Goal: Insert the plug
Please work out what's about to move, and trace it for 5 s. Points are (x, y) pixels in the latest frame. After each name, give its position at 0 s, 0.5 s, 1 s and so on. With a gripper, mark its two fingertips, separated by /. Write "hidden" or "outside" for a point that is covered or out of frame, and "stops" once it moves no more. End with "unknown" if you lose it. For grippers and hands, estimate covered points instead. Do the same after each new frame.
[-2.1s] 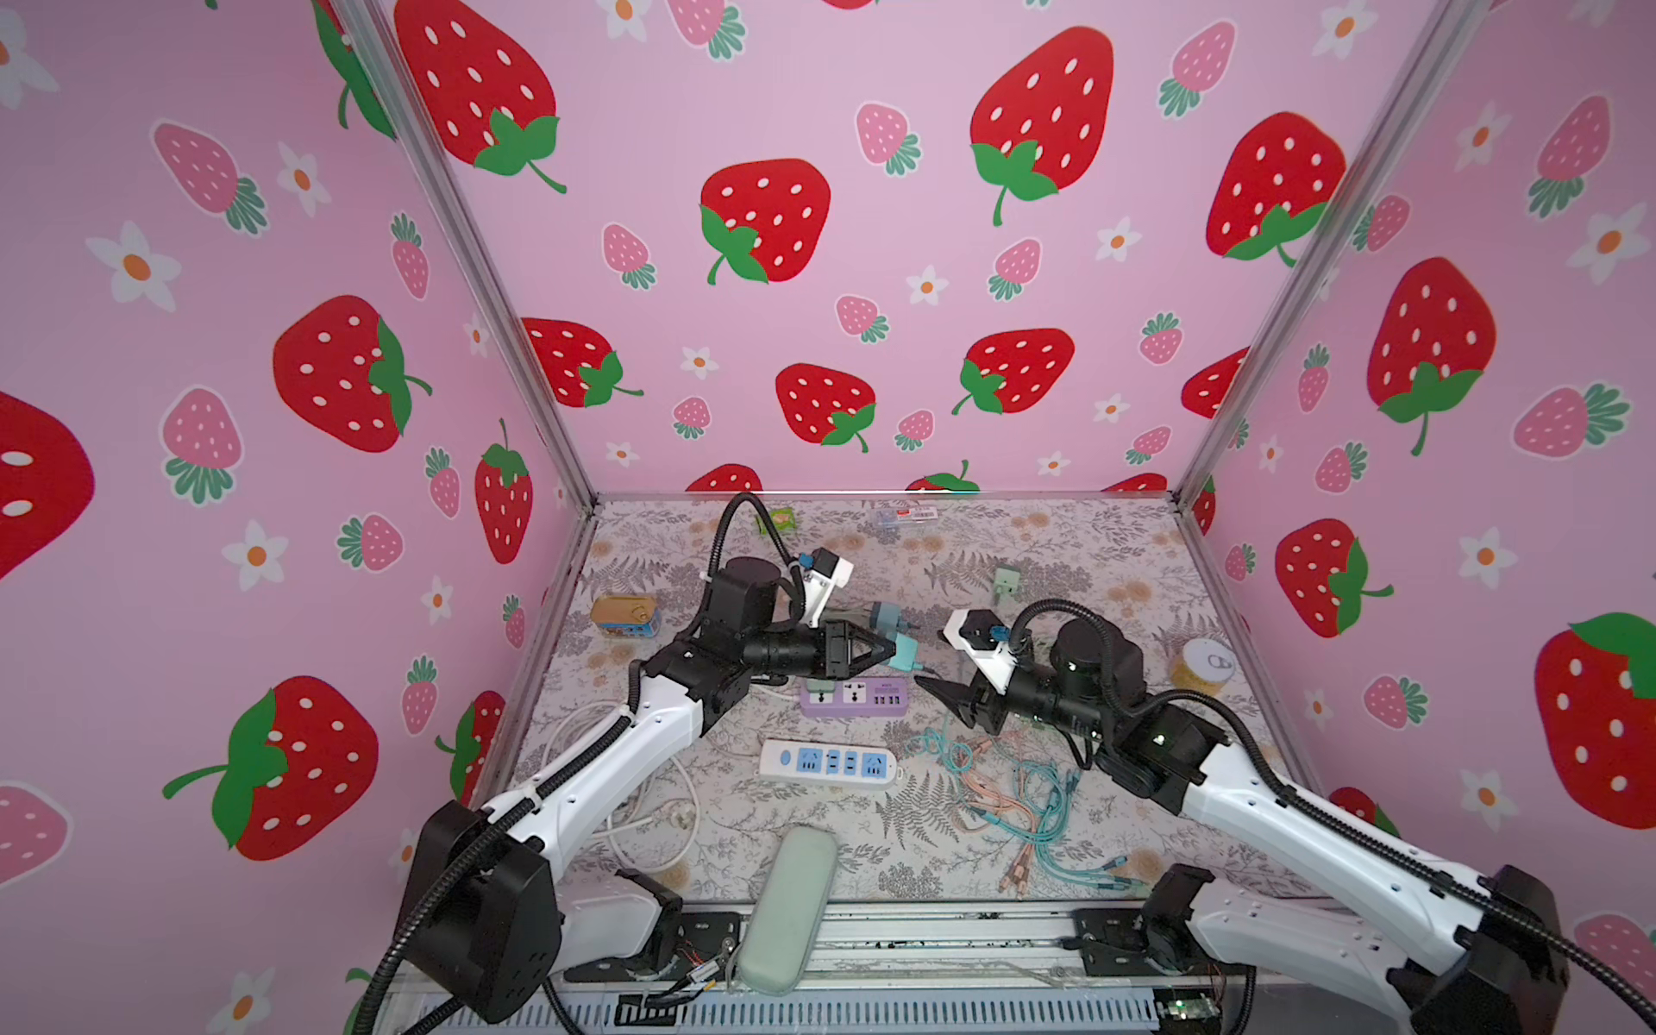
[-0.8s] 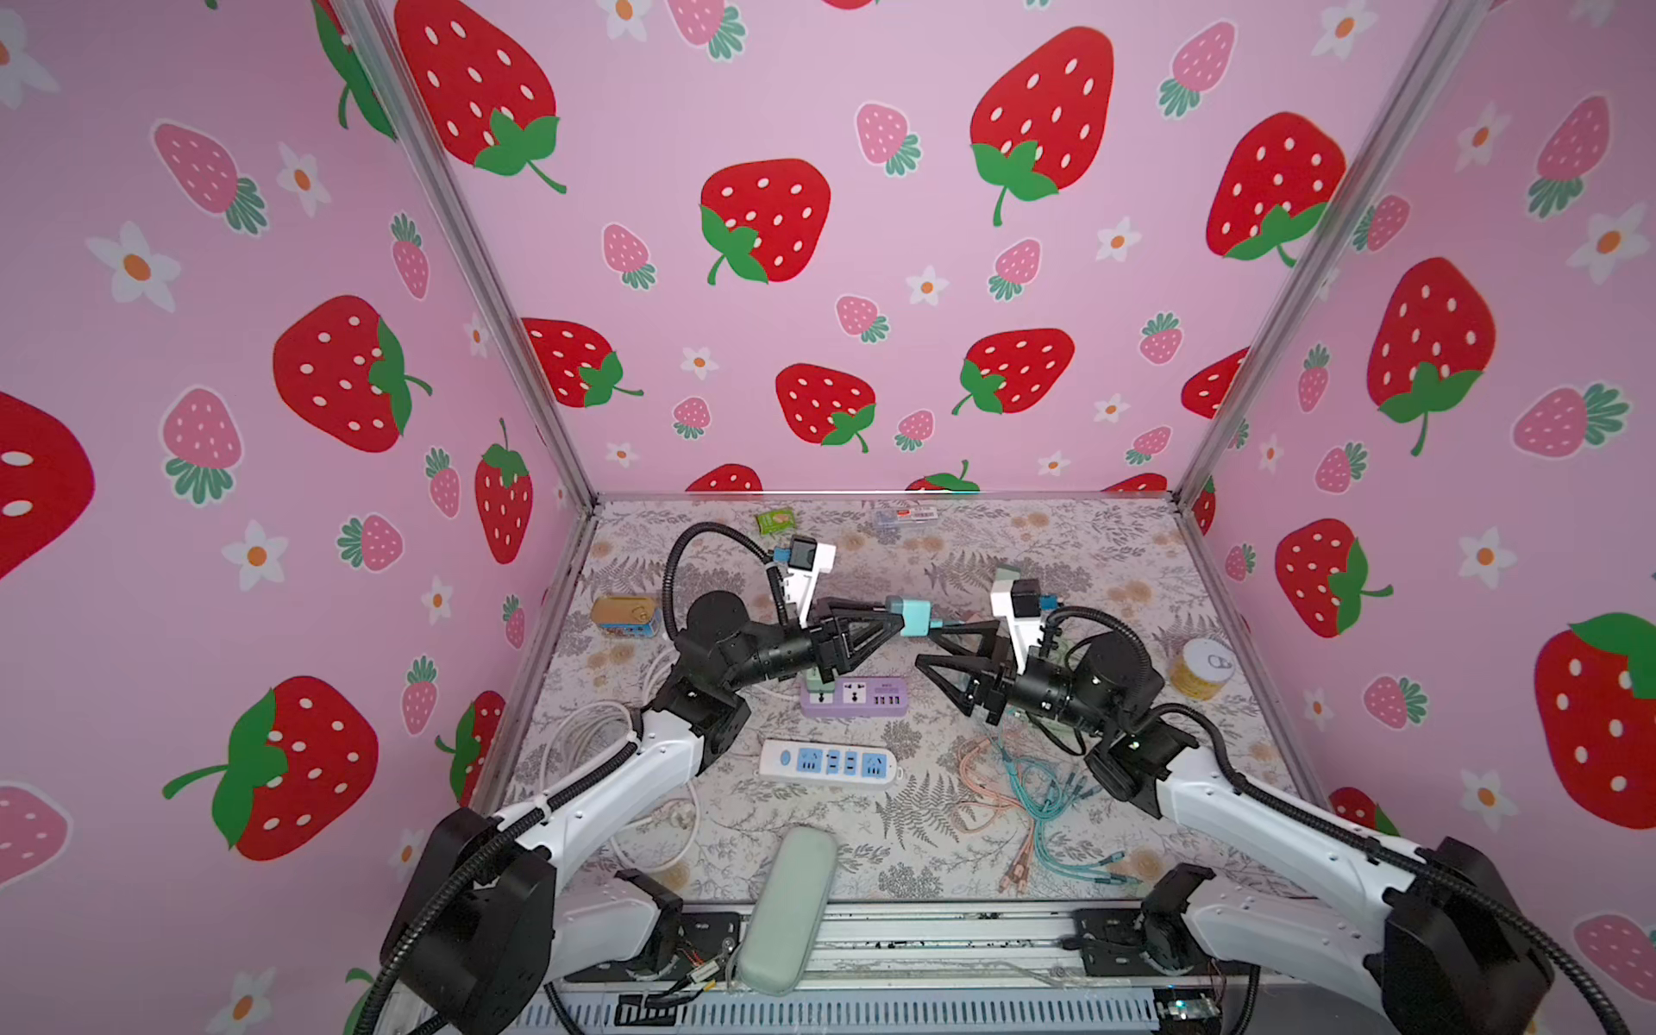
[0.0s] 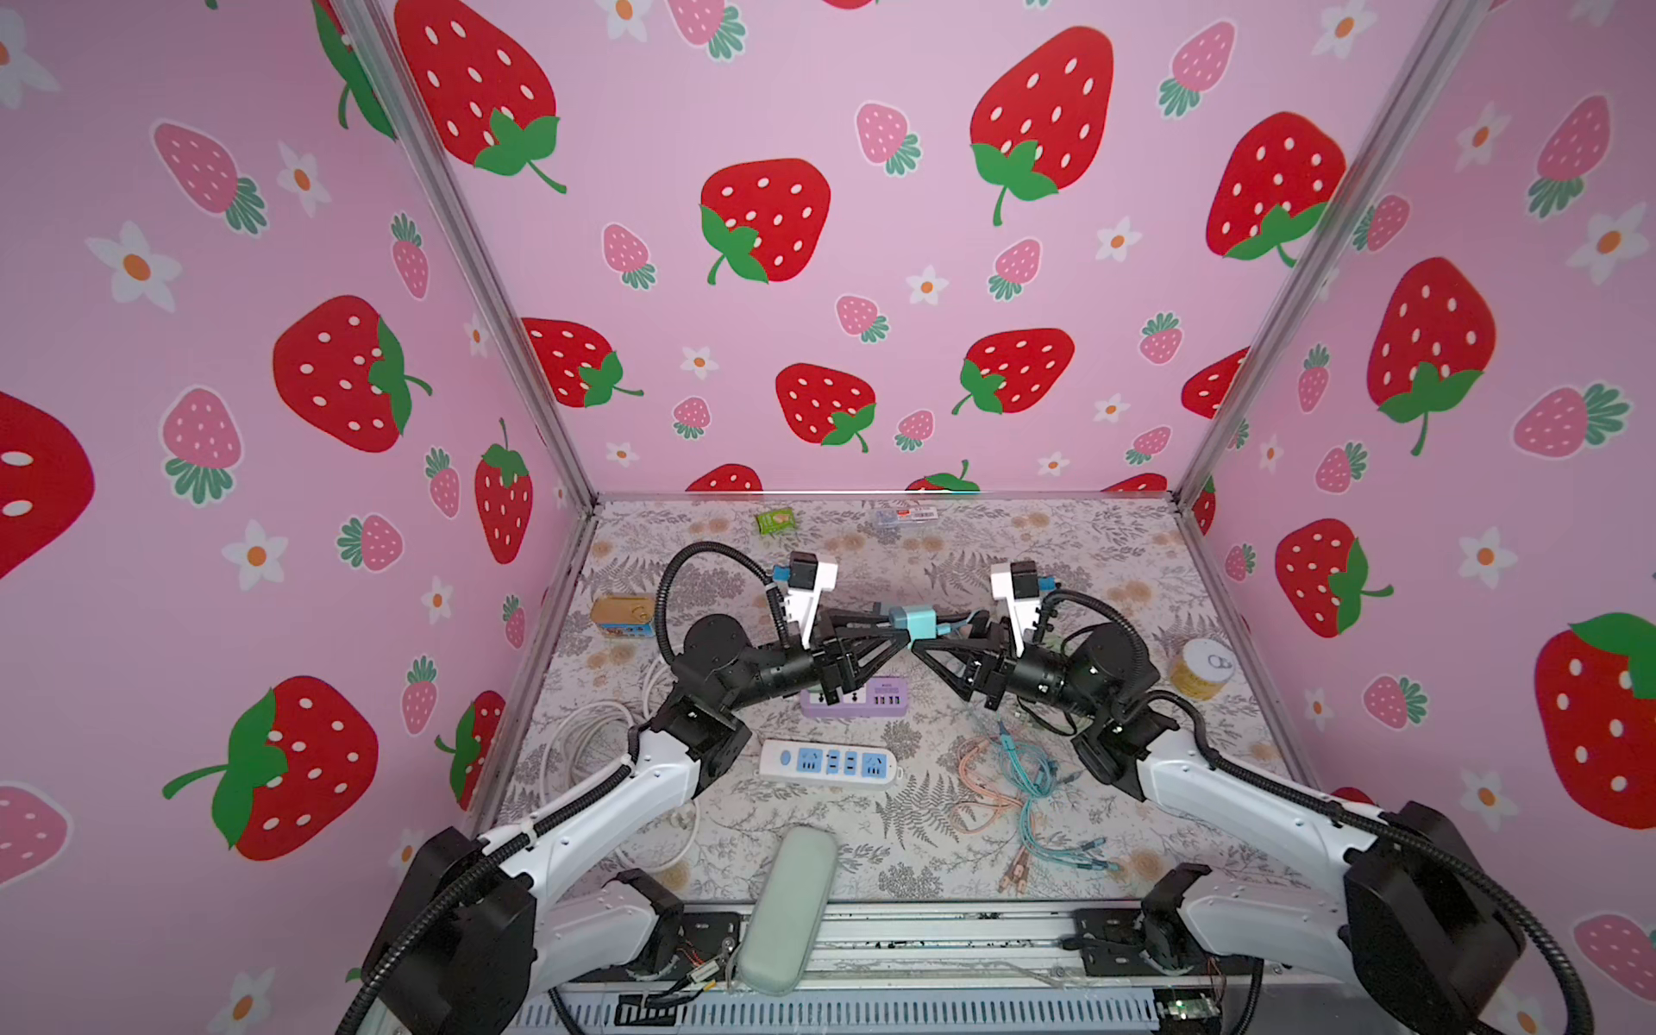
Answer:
teal charger plug: (921, 624) (919, 624) (919, 626) (917, 618) (917, 578) (894, 534) (867, 499) (850, 484) (851, 528) (865, 582) (864, 629)
short teal cable: (1027, 750) (1025, 745) (1019, 740) (1003, 715) (977, 668) (959, 631) (943, 587) (929, 558) (919, 571) (921, 585) (925, 598)
robot's left gripper: (901, 627)/(906, 638) (902, 633)/(907, 644) (904, 636)/(909, 648) (894, 638)/(907, 656) (864, 646)/(883, 670) (814, 660)/(846, 677) (777, 682)/(815, 686) (765, 698)/(801, 694) (766, 709)/(798, 702) (774, 717)/(798, 708) (785, 711)/(803, 704)
robot's right gripper: (916, 642)/(919, 626) (920, 638)/(921, 626) (922, 642)/(922, 632) (926, 623)/(929, 613) (929, 581)/(935, 571) (897, 541)/(905, 533) (869, 502)/(878, 493) (851, 477)/(860, 468) (852, 548)/(859, 539) (867, 596)/(872, 585) (867, 643)/(870, 630)

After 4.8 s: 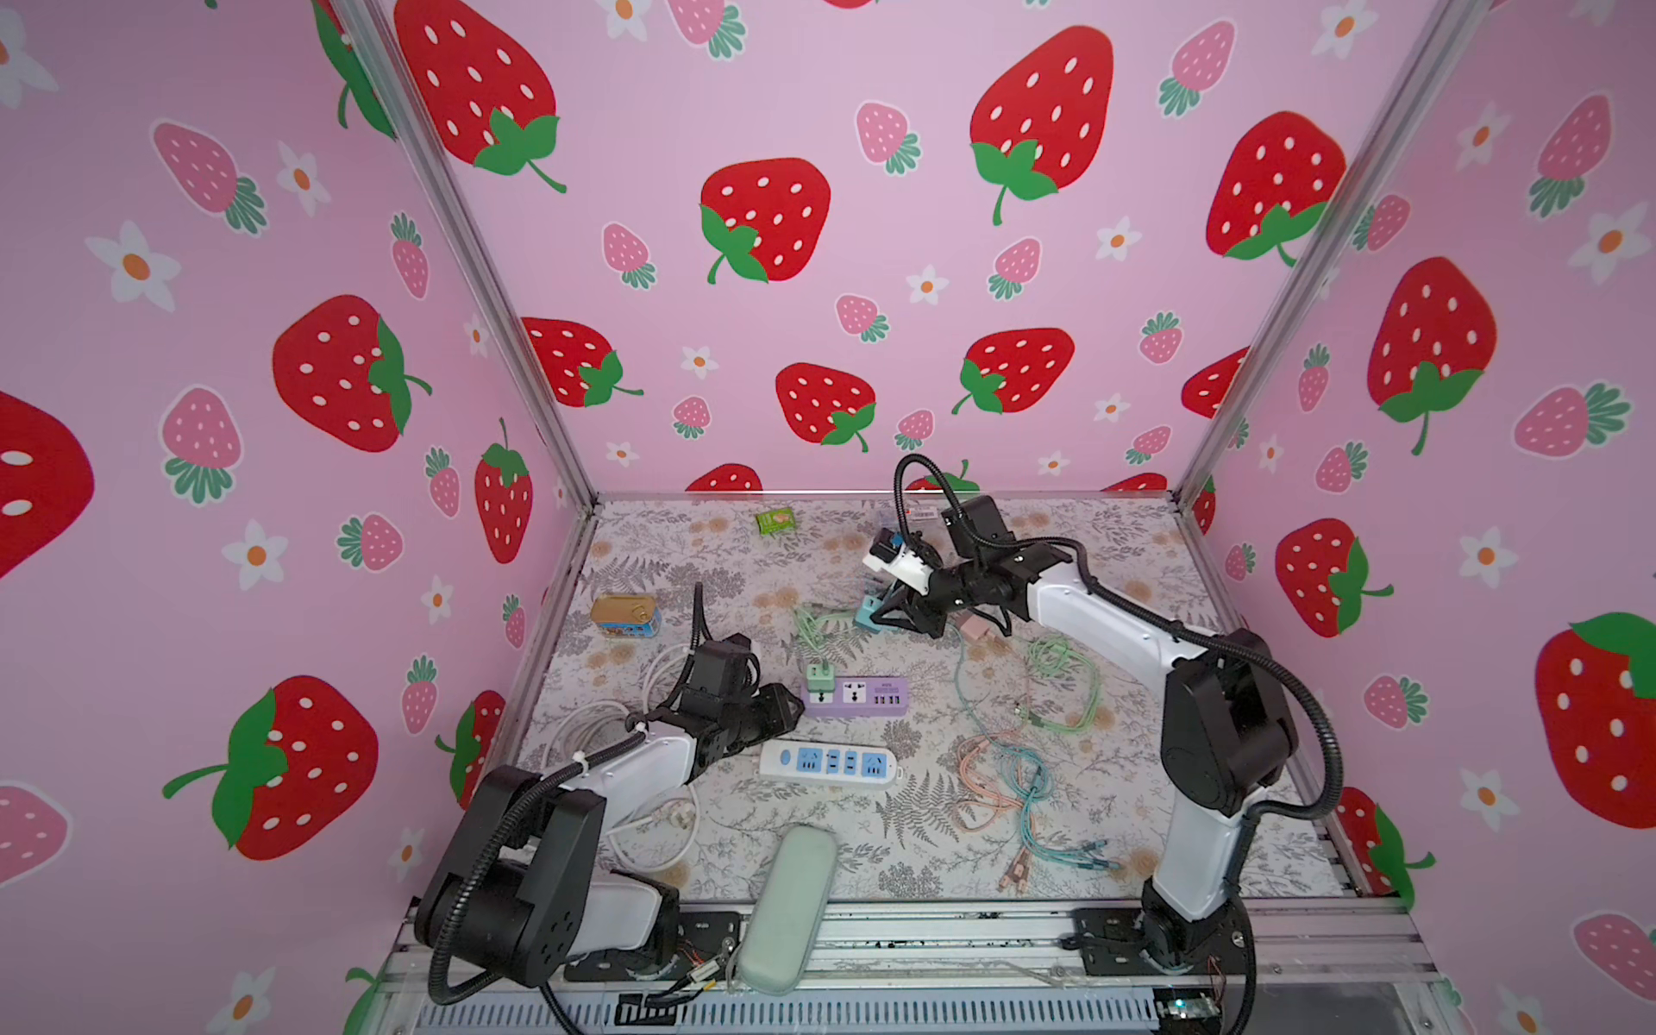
teal charger plug: (869, 613) (856, 652) (859, 657) (856, 661) stops
robot's right gripper: (871, 621)/(875, 609) (862, 660)/(865, 647) (862, 667)/(865, 654) (856, 679)/(859, 665) stops

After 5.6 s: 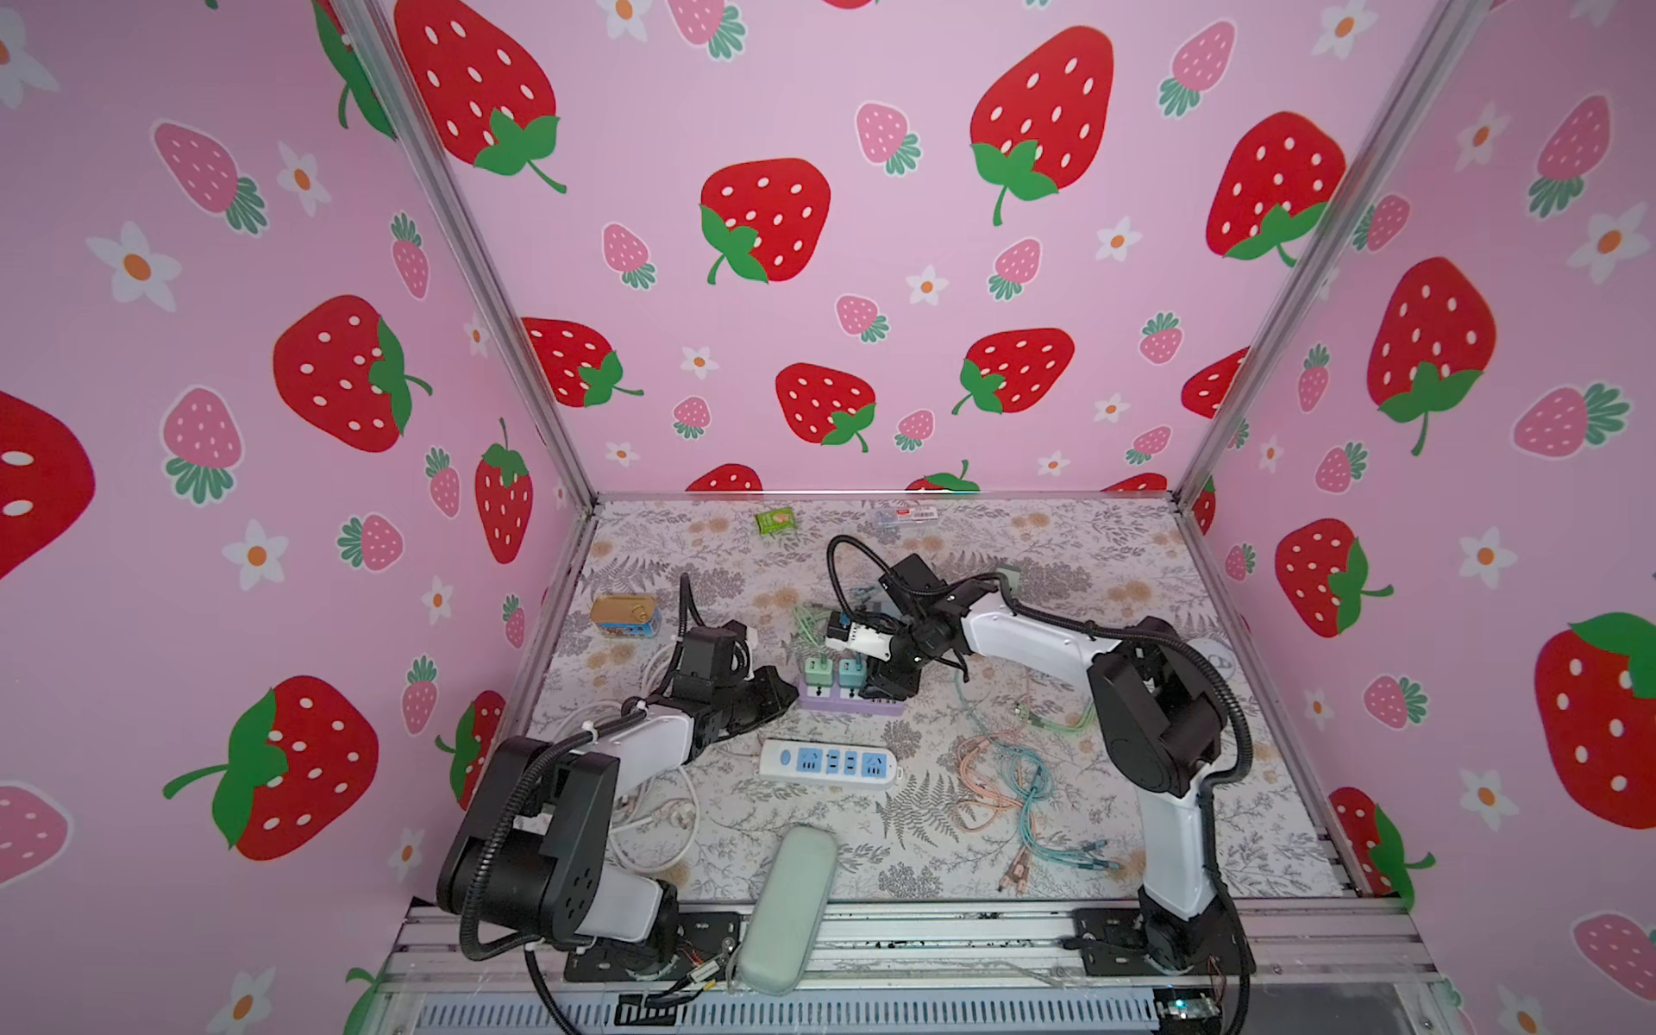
short teal cable: (916, 621) (906, 621) (902, 621) (900, 621) (900, 621) (900, 621) (900, 621) (900, 621) (894, 609) (853, 595) (835, 600)
robot's left gripper: (792, 694)/(796, 692) (790, 694)/(794, 692) (789, 692)/(793, 690) (784, 686)/(792, 681) (770, 684)/(790, 676) (755, 676)/(782, 667) stops
robot's right gripper: (861, 696)/(869, 671) (875, 715)/(885, 684) (887, 738)/(894, 704) (915, 687)/(927, 661) (928, 620)/(949, 611) (921, 609)/(938, 604) (920, 613)/(930, 610) (922, 609)/(924, 608) (909, 580)/(911, 580) (846, 573)/(848, 572) (820, 575)/(821, 574)

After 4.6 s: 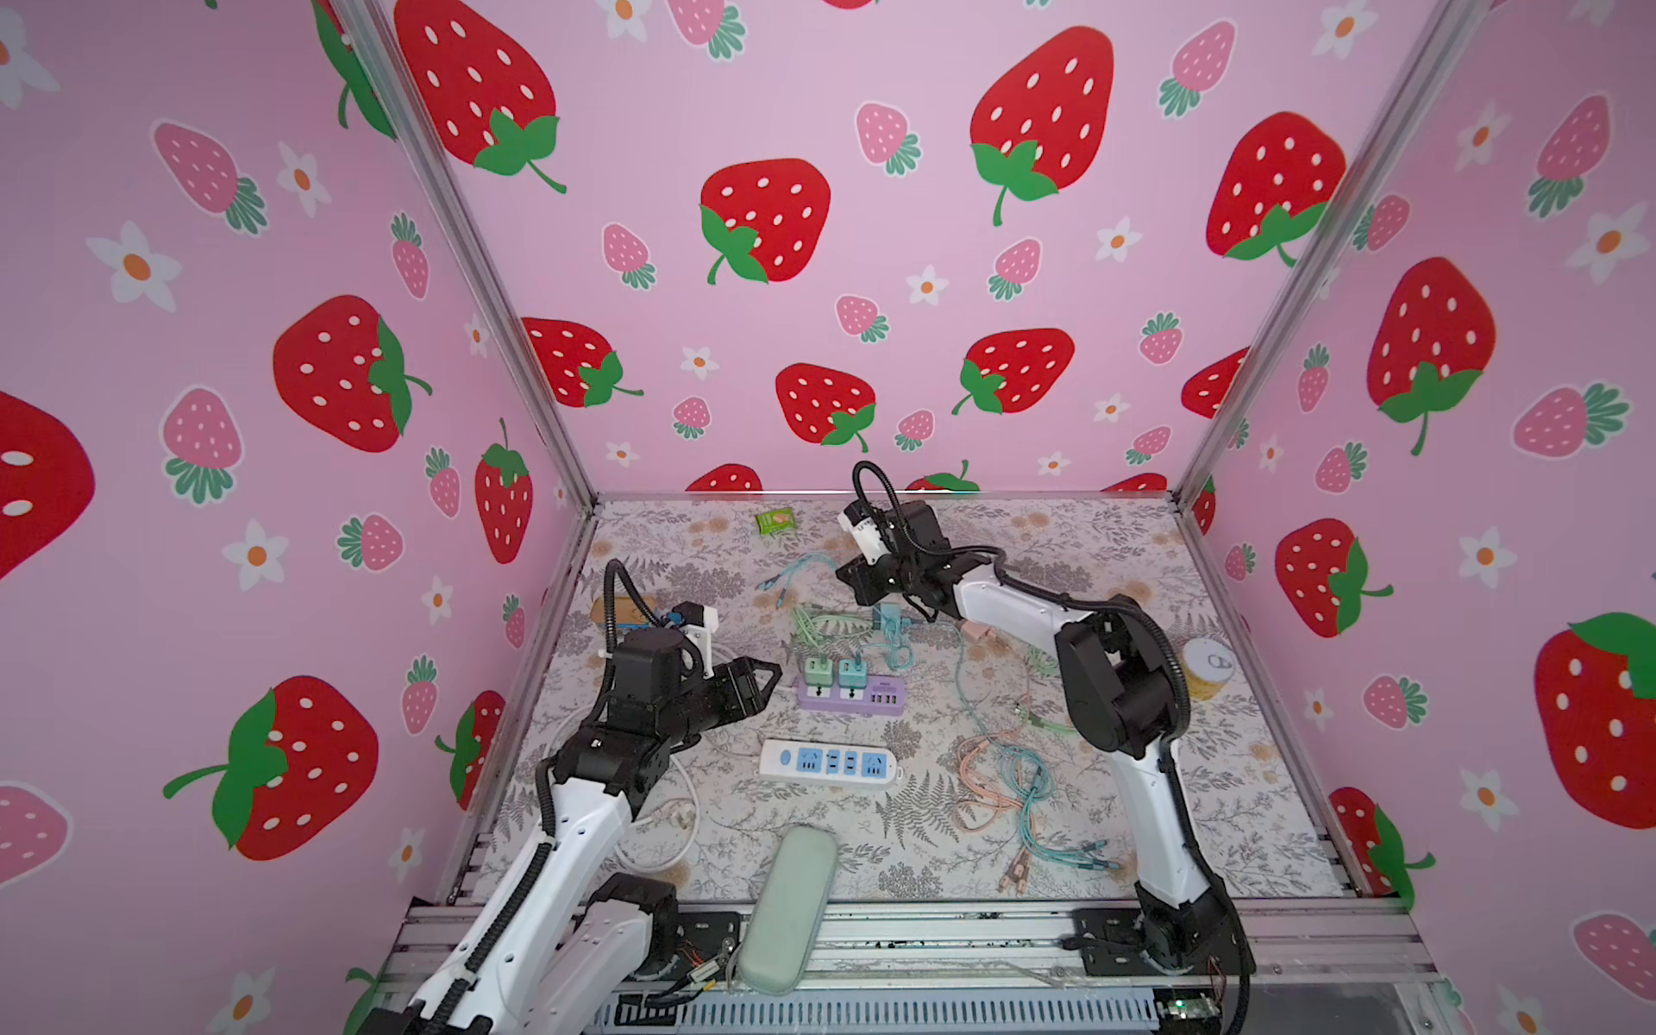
teal charger plug: (887, 616) (887, 616) (887, 616) (887, 616) (887, 616) (887, 616) (885, 616) (883, 610) (893, 610) (916, 582) (910, 597)
robot's left gripper: (750, 679)/(778, 670) (749, 678)/(777, 669) (749, 678)/(778, 669) (751, 678)/(781, 668) (749, 675)/(782, 665) (749, 675)/(781, 665) (749, 675)/(781, 665) (749, 675)/(781, 665) (750, 675)/(782, 666) (768, 672)/(797, 664) (784, 656)/(814, 648)
robot's right gripper: (838, 574)/(839, 574) (818, 574)/(821, 572) (843, 582)/(864, 567) (898, 613)/(920, 587) (897, 629)/(916, 601) (894, 628)/(913, 602) (884, 629)/(902, 604) (876, 626)/(890, 606) (887, 627)/(899, 613) (911, 592)/(926, 578) (921, 604)/(935, 586)

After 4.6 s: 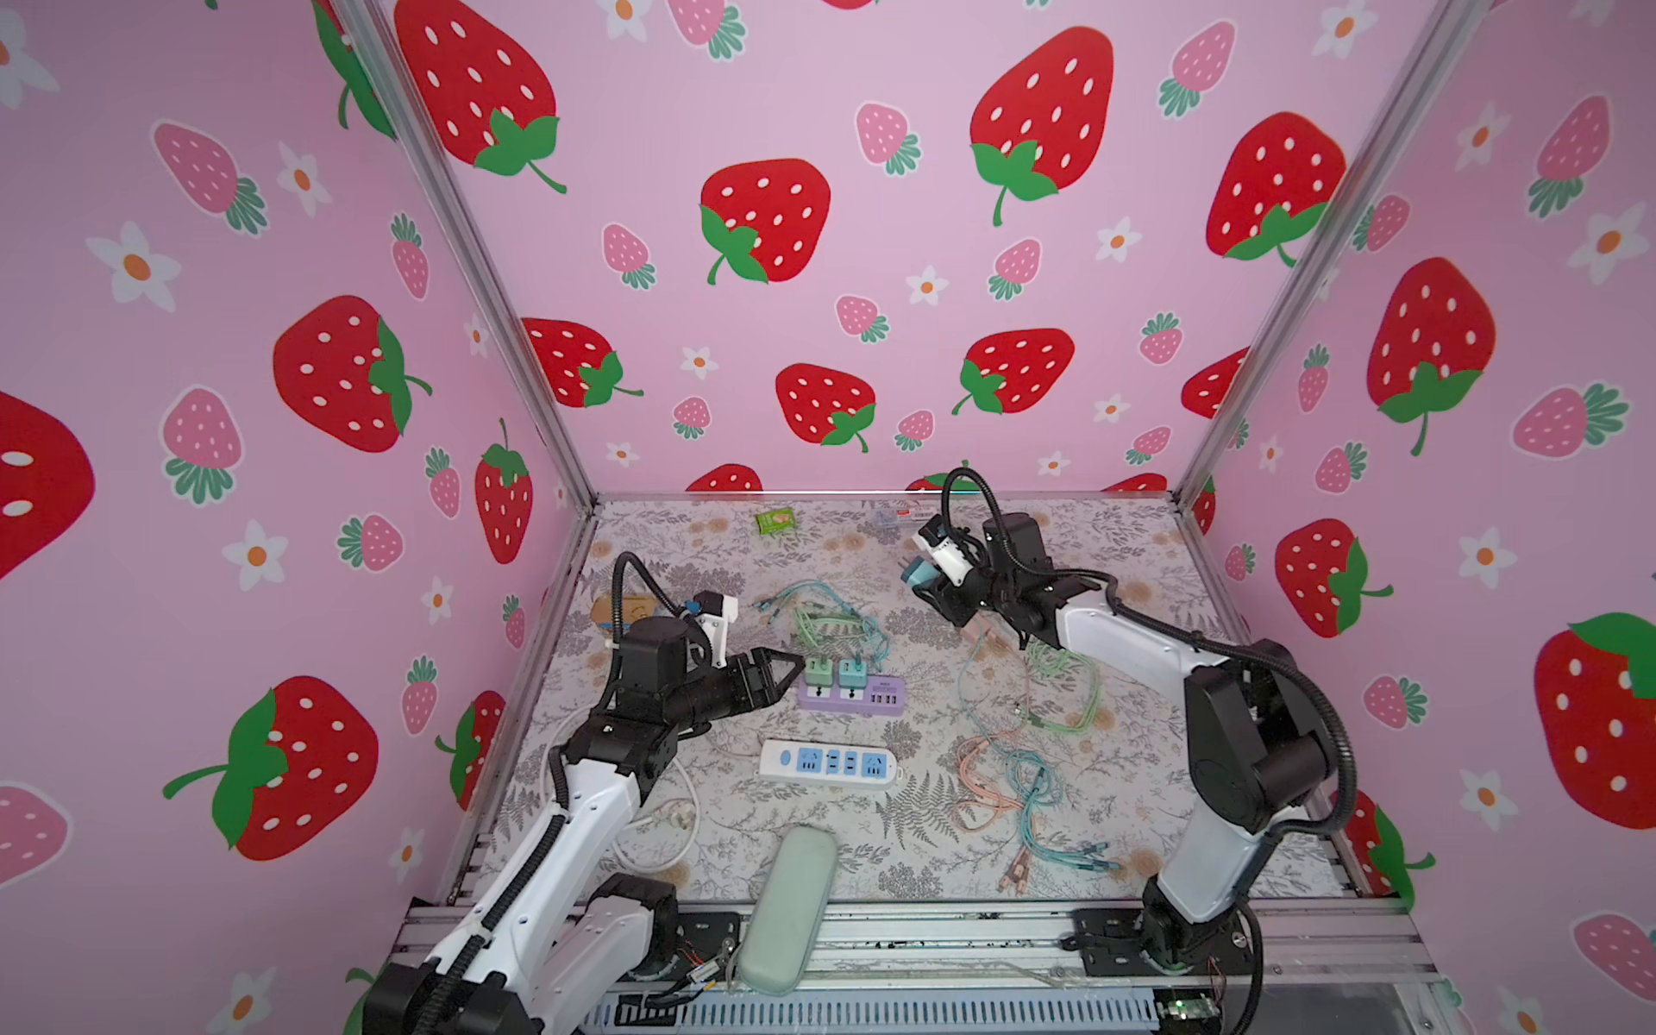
teal charger plug: (921, 574) (907, 603) (893, 630) (880, 649) (875, 657) (876, 654) (879, 639) stops
robot's left gripper: (772, 669)/(801, 662) (788, 653)/(817, 645) (820, 651)/(846, 645) (844, 653)/(865, 649) (858, 656)/(867, 653) (859, 654)/(867, 652) (862, 627)/(869, 626) (856, 618)/(862, 620) (850, 635)/(855, 641) stops
robot's right gripper: (915, 590)/(930, 575) (918, 613)/(931, 593) (886, 655)/(894, 630) (870, 676)/(877, 650) (869, 678)/(875, 651) (874, 680)/(886, 643) (905, 695)/(925, 655) (899, 698)/(914, 666) (887, 671)/(895, 647) (878, 654)/(881, 638) (874, 651)/(873, 636)

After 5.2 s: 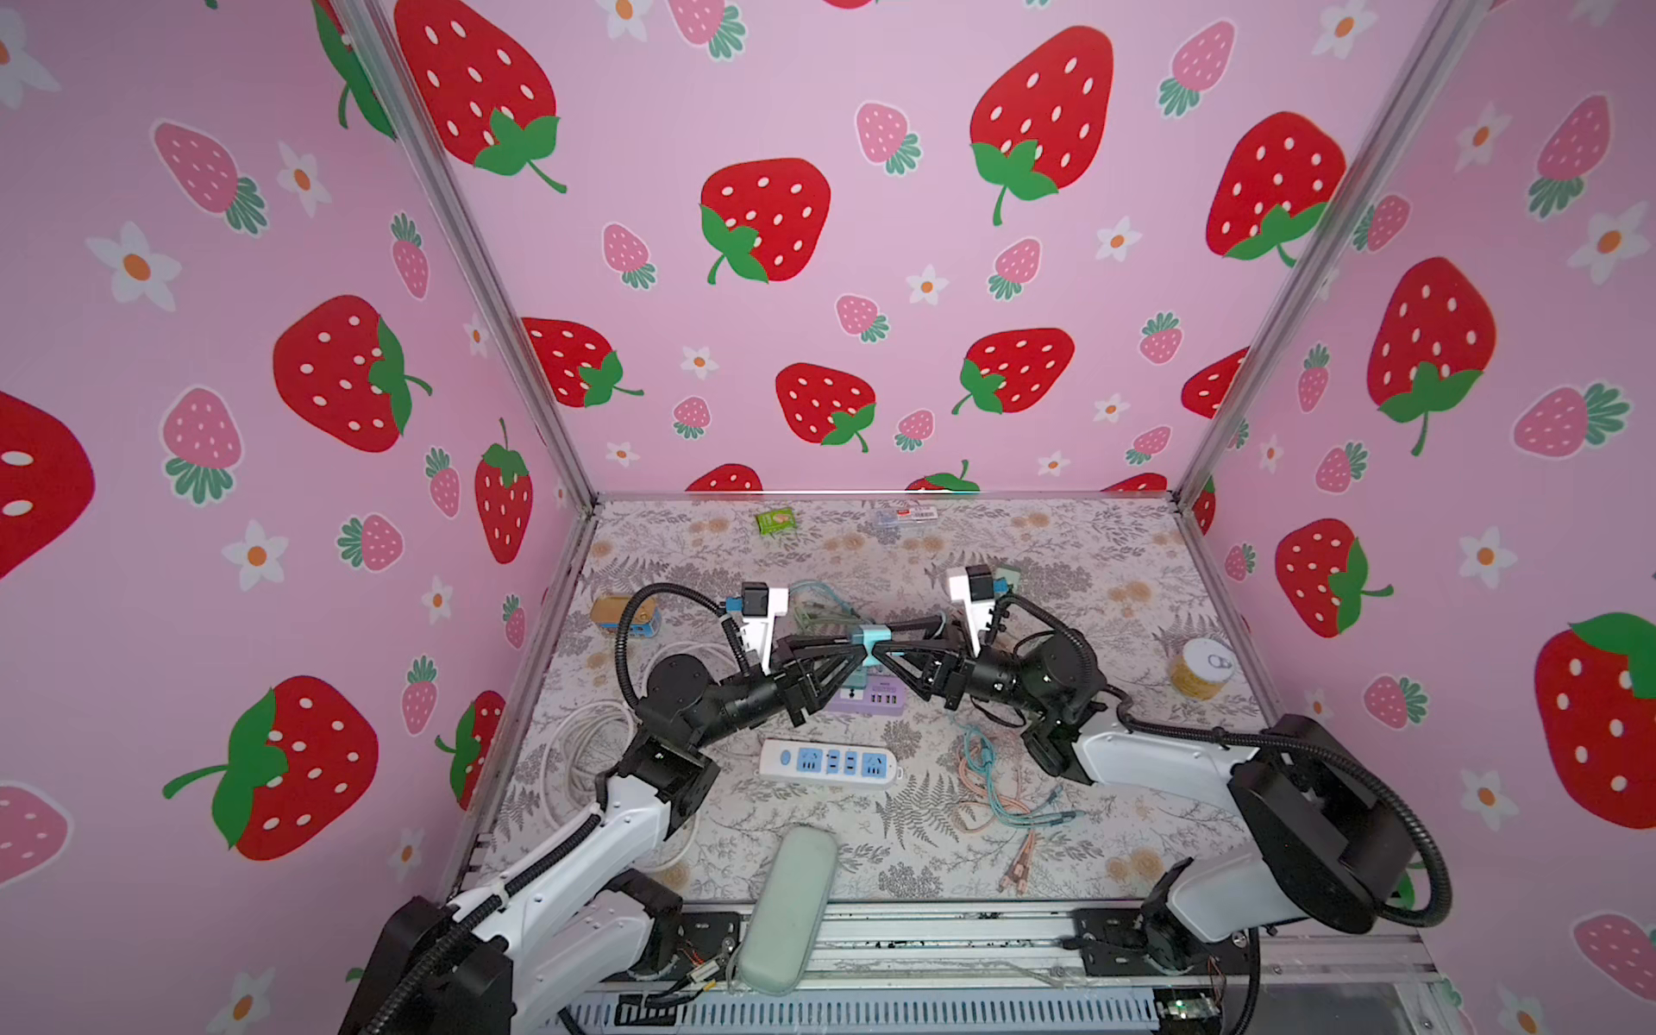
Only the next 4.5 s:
teal charger plug: (875, 639) (870, 637) (861, 629) (848, 624) (839, 623) (842, 622) (845, 621) stops
robot's left gripper: (856, 643)/(862, 651) (852, 640)/(859, 647) (838, 629)/(846, 636) (827, 622)/(835, 628) (816, 622)/(825, 627) (816, 630)/(824, 636) (826, 627)/(834, 632) stops
robot's right gripper: (874, 652)/(872, 638) (869, 655)/(869, 641) (870, 691)/(864, 666) (866, 685)/(864, 665) (853, 637)/(856, 626) stops

